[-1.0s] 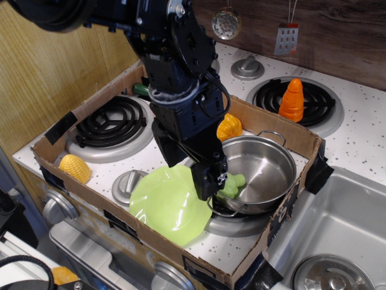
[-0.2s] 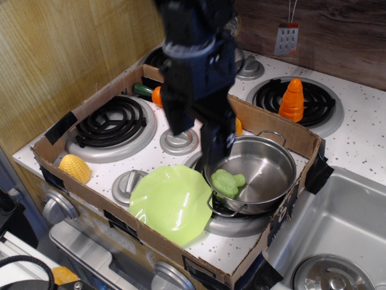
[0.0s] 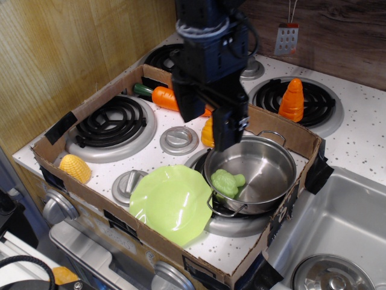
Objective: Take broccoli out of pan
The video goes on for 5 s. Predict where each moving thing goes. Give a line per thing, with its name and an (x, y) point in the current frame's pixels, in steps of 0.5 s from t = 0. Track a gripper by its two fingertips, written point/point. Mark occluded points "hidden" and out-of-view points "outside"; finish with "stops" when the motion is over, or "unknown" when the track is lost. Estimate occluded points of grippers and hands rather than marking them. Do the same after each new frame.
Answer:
green toy broccoli: (227, 182) (227, 182) (227, 182) (227, 182) (227, 182) (226, 186) (223, 186) (210, 138) (144, 98) (138, 98) (132, 106)
steel pan: (250, 174) (250, 174) (250, 174) (250, 174) (250, 173) (248, 177) (247, 182) stops
light green plate: (171, 205) (171, 205) (171, 205) (171, 205) (171, 205) (168, 202) (165, 199) stops
black gripper: (190, 120)/(222, 149) (222, 138)/(254, 167) (229, 153)/(261, 182) (229, 166)/(259, 195) (224, 168)/(253, 195) (231, 181)/(245, 195) (232, 181)/(242, 191) (221, 135)/(231, 144) (154, 98)/(163, 108) (145, 100)/(153, 109) (134, 108)/(142, 118)

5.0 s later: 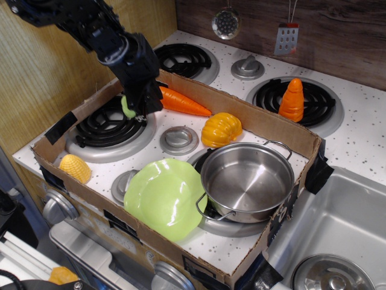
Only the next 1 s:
green toy broccoli: (132, 106) (153, 107) (172, 114)
black gripper: (134, 108)/(142, 118) (154, 108)/(161, 116) (173, 111)/(179, 119)

